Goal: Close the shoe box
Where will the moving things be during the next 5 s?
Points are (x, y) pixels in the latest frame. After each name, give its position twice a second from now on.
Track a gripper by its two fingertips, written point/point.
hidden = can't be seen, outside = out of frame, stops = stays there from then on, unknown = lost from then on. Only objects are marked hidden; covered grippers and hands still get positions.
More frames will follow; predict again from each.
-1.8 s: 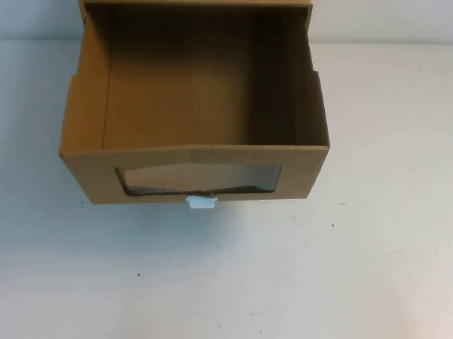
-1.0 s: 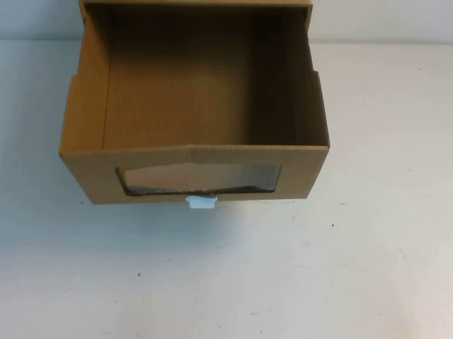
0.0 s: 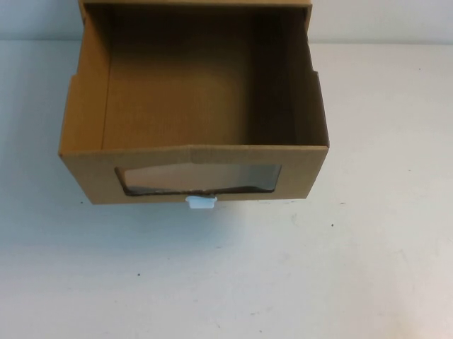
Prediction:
brown cardboard shoe box drawer: (194, 105) (194, 105) (194, 105) (194, 105) (194, 105) (194, 105) (193, 105) (190, 90) (190, 78) (192, 72) (193, 68)
right gripper: outside outside outside outside outside (298, 198)/(296, 186) (171, 192)/(168, 179) (169, 126)/(167, 114) (175, 80)/(173, 68) (183, 67)/(182, 55) (193, 62)/(191, 51)

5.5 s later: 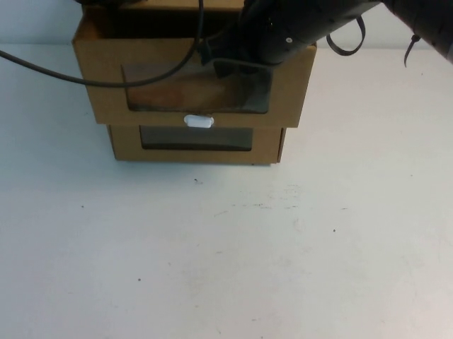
brown cardboard shoe box drawer: (195, 63) (197, 49) stops
right gripper: (203, 57)/(201, 46) (207, 16)/(206, 6) (208, 30)/(207, 19) outside outside outside outside outside outside outside outside

